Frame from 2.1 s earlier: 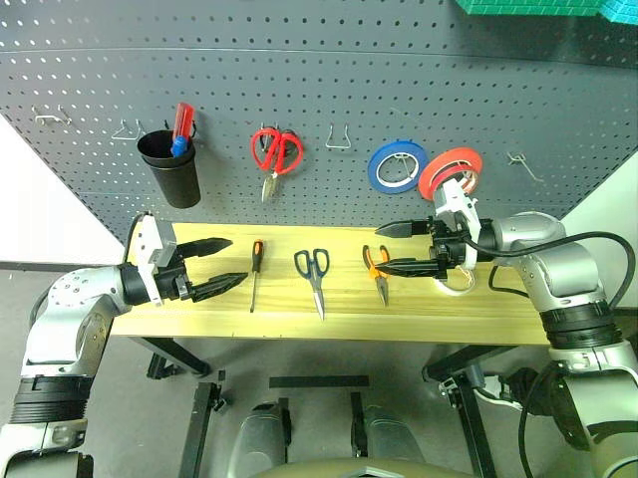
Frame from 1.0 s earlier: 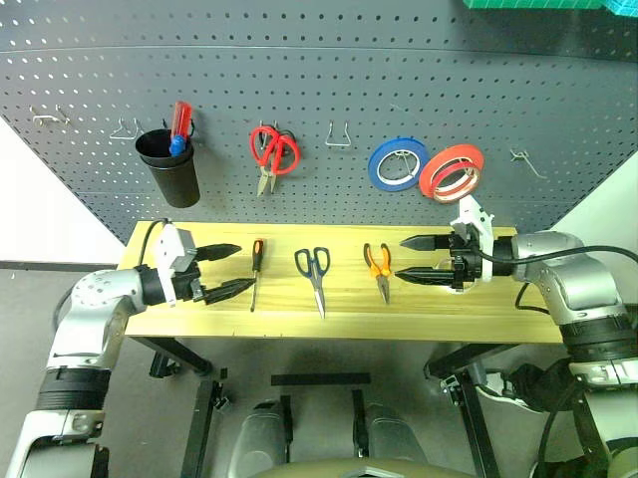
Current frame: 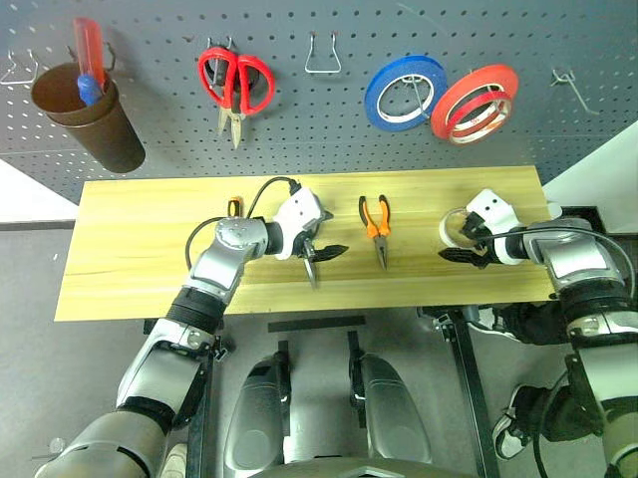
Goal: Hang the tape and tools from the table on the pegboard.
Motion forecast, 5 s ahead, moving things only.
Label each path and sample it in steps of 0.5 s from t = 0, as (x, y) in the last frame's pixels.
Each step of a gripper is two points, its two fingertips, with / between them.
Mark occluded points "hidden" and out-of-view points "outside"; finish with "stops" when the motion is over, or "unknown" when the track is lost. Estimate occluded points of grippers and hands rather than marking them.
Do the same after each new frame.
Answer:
white tape roll: (461, 229) (464, 225) (465, 228) (469, 226) (504, 187) (528, 146) (534, 136) (539, 138) (512, 131) (516, 142) (494, 140)
orange-handled pliers: (378, 228) (379, 224) (381, 224) (383, 225) (381, 234) (376, 247) (375, 252) (373, 254) (369, 254) (369, 254) (364, 254)
blue-handled scissors: (307, 241) (306, 237) (307, 237) (309, 238) (309, 244) (307, 256) (307, 261) (306, 264) (302, 264) stops
black and orange screwdriver: (235, 236) (234, 231) (236, 231) (237, 231) (242, 242) (244, 255) (245, 259) (245, 261) (241, 262) (241, 262) (236, 265)
left gripper: (333, 215)/(349, 247) (343, 214)/(360, 247) (346, 212)/(360, 248) (346, 209)/(358, 249) (340, 188)/(349, 237) (338, 148)/(351, 202) (338, 116)/(356, 172) (342, 116)/(362, 169) (340, 123)/(361, 173) (328, 137)/(349, 184) (301, 181)/(319, 218)
right gripper: (460, 230)/(438, 253) (454, 225)/(432, 247) (455, 235)/(442, 247) (460, 239)/(453, 245) (488, 203)/(481, 210) (507, 166)/(500, 174) (511, 154)/(504, 161) (516, 154)/(509, 161) (492, 145)/(485, 150) (499, 157)/(490, 164) (467, 203)/(447, 219)

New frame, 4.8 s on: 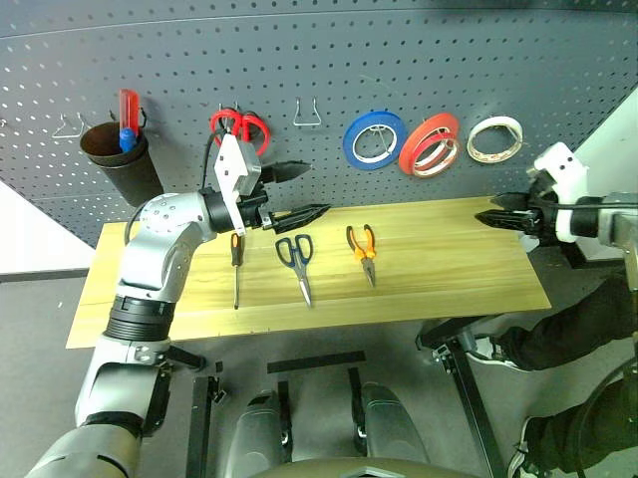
white tape roll: (494, 139) (493, 141) (512, 119) (527, 100) (549, 95) (553, 96) (557, 98) (559, 100) (562, 102) (560, 113) (540, 130)
orange-handled pliers: (364, 253) (364, 255) (367, 241) (368, 231) (375, 227) (376, 227) (378, 227) (377, 223) (374, 212) (367, 194) (357, 136)
blue-handled scissors: (298, 265) (299, 266) (298, 253) (297, 244) (302, 238) (303, 238) (305, 238) (306, 238) (307, 239) (309, 243) (308, 254)
black and orange screwdriver: (236, 265) (236, 266) (234, 254) (231, 246) (233, 239) (235, 238) (237, 237) (238, 237) (239, 237) (241, 239) (243, 250)
left gripper: (311, 166)/(331, 206) (280, 210)/(296, 241) (283, 211)/(298, 242) (286, 212)/(302, 243) (277, 210)/(296, 239) (273, 211)/(292, 241) (268, 213)/(287, 242) (264, 207)/(283, 238) (258, 191)/(278, 225) (251, 172)/(272, 210) (227, 152)/(251, 191)
right gripper: (490, 200)/(475, 216) (420, 208)/(391, 226) (397, 212)/(368, 228) (392, 208)/(363, 222) (384, 206)/(356, 220) (380, 212)/(357, 223) (377, 218)/(358, 226) (374, 218)/(359, 225) (371, 212)/(360, 218) (366, 197)/(357, 204) (354, 136)/(345, 142)

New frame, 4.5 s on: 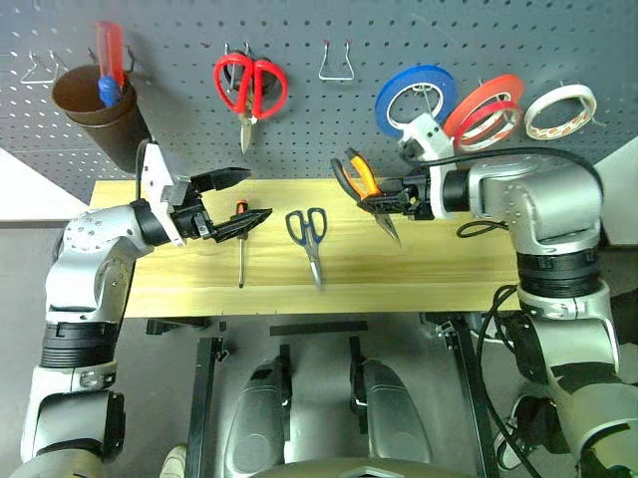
white tape roll: (560, 113) (540, 130) (520, 147) (505, 158) (501, 158) (501, 158) hidden (519, 164) (520, 165) (528, 164) (534, 148)
orange-handled pliers: (367, 194) (357, 136) (348, 77) (339, 48) (329, 70) (325, 100) (325, 112) (335, 114) (341, 116) (346, 114) (343, 95)
blue-handled scissors: (309, 243) (308, 254) (307, 264) (306, 271) (305, 272) (306, 272) (307, 272) (312, 272) (316, 273) (320, 271) (316, 263)
black and orange screwdriver: (241, 239) (243, 250) (245, 260) (245, 267) (244, 268) (246, 267) (246, 267) (252, 266) (256, 266) (259, 265) (255, 257)
left gripper: (251, 172)/(272, 210) (227, 152)/(251, 191) (202, 132)/(230, 173) (189, 123)/(219, 163) (196, 134)/(226, 169) (196, 136)/(227, 171) (201, 153)/(231, 186) (211, 194)/(239, 223) (240, 231)/(274, 249) (281, 250)/(317, 260) (295, 263)/(329, 271)
right gripper: (366, 197)/(357, 204) (354, 136)/(345, 142) (343, 75)/(333, 80) (332, 46)/(322, 49) (325, 71)/(311, 76) (331, 83)/(298, 97) (364, 60)/(322, 83) (381, 129)/(353, 159) (395, 196)/(387, 233) (404, 197)/(404, 239) (409, 196)/(410, 239)

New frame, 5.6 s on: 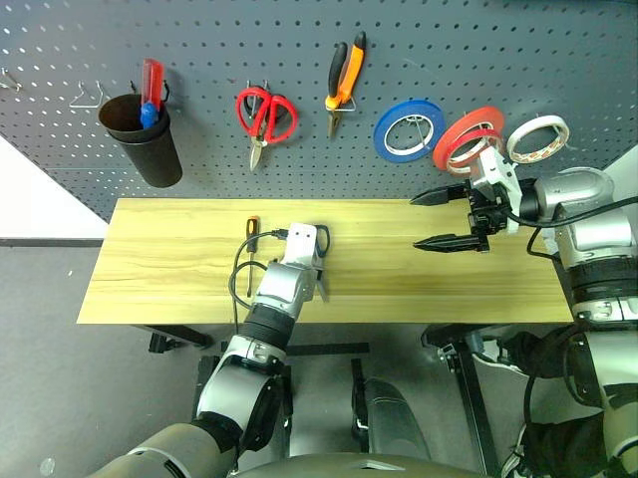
white tape roll: (538, 139) (531, 131) (537, 131) (536, 129) (538, 128) (539, 128) (541, 128) (519, 157) hidden hidden hidden
orange-handled pliers: (342, 83) (332, 78) (338, 77) (335, 75) (335, 73) (335, 73) (336, 73) (331, 116) (330, 125) (328, 132) (329, 137)
blue-handled scissors: (315, 259) (313, 255) (321, 250) (321, 248) (322, 249) (322, 249) (318, 249) (317, 250) (309, 235) (293, 221) (272, 197)
black and orange screwdriver: (251, 252) (245, 251) (247, 250) (246, 249) (246, 249) (246, 249) (246, 249) (253, 270) (254, 276) (253, 281) (255, 282)
left gripper: (295, 261)/(321, 267) (308, 260)/(328, 263) (306, 258)/(327, 259) (314, 254)/(349, 255) (304, 246)/(344, 246) (308, 251)/(345, 251) (315, 253)/(323, 253) (314, 256)/(322, 256) (304, 245)/(313, 246) (286, 234)/(296, 237) (268, 212)/(279, 217)
right gripper: (409, 202)/(413, 245) (413, 208)/(417, 251) (414, 209)/(419, 252) (417, 208)/(423, 252) (418, 207)/(422, 250) (418, 204)/(420, 247) (417, 202)/(419, 245) (417, 195)/(418, 240) (410, 189)/(410, 232) (403, 180)/(401, 223) (399, 166)/(394, 209)

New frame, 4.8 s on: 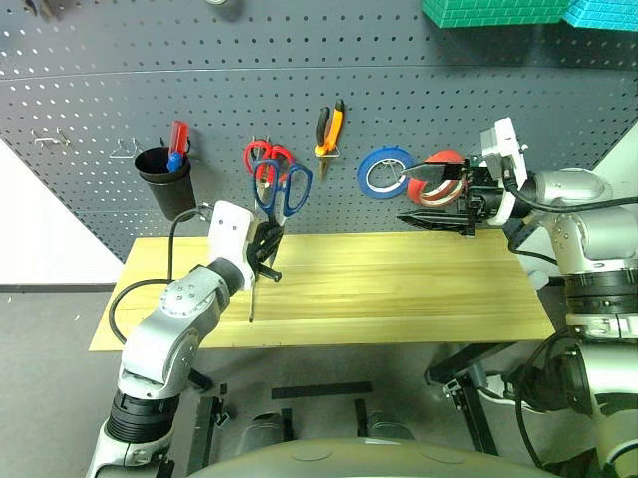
white tape roll: hidden hidden hidden hidden hidden hidden (509, 177) (514, 179) (518, 174) (536, 153) (550, 142)
orange-handled pliers: (327, 135) (333, 138) (334, 139) (334, 136) (336, 134) (334, 134) (339, 134) (343, 134) (345, 127) (349, 100) (353, 82)
blue-handled scissors: (278, 207) (264, 183) (269, 174) (273, 174) (272, 174) (272, 175) (277, 172) (280, 171) (277, 164) (273, 144) (271, 132)
black and orange screwdriver: (253, 283) (257, 281) (258, 281) (257, 279) (257, 278) (255, 278) (257, 278) (261, 277) (260, 273) (257, 259) (256, 251)
left gripper: (272, 222)/(283, 226) (261, 198)/(272, 203) (266, 189)/(276, 194) (268, 191)/(277, 196) (258, 187)/(275, 192) (237, 182)/(275, 193) (216, 205)/(257, 217) (210, 216)/(251, 224) (215, 214)/(255, 221) (237, 226)/(272, 231) (239, 230)/(273, 234)
right gripper: (400, 172)/(396, 216) (398, 157)/(392, 198) (396, 152)/(389, 190) (396, 152)/(388, 191) (396, 154)/(388, 193) (396, 155)/(388, 195) (375, 179)/(372, 216) (378, 180)/(375, 217) (379, 188)/(377, 225) (357, 198)/(352, 234) (349, 198)/(344, 234)

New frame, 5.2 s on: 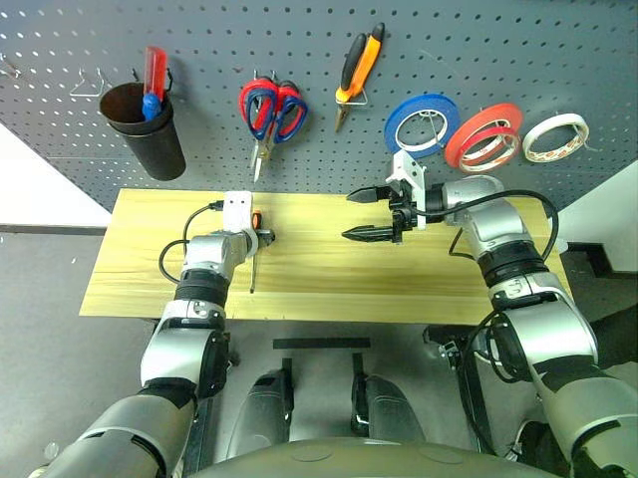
white tape roll: (555, 137) (549, 134) (548, 138) (547, 145) (545, 153) hidden hidden hidden (520, 167) hidden hidden
orange-handled pliers: (355, 76) (348, 74) (349, 79) (352, 87) (354, 101) (351, 113) (350, 115) (348, 115) (349, 115) (349, 119) (348, 123)
blue-handled scissors: (270, 127) (265, 126) (268, 129) (274, 135) (278, 144) (280, 156) (280, 157) stops
black and orange screwdriver: (255, 248) (251, 248) (245, 228) (236, 194) (221, 152) (176, 81) (112, 30) (130, 48) (152, 124) (150, 128) (152, 133)
left gripper: (239, 232)/(273, 235) (244, 235)/(257, 235) (241, 216)/(250, 217) (233, 185)/(244, 188) (218, 145)/(232, 150) (169, 76)/(188, 81) (102, 8)/(121, 12) (120, 34)/(137, 38) (118, 73)/(174, 84) (171, 145)/(202, 176) (197, 174)/(222, 208)
right gripper: (346, 198)/(341, 234) (355, 198)/(350, 235) (361, 184)/(357, 223) (367, 164)/(363, 204) (371, 139)/(368, 180) (374, 112)/(372, 156) (375, 109)/(373, 150) (379, 108)/(376, 151) (385, 110)/(381, 154) (395, 155)/(392, 194) (385, 180)/(382, 218)

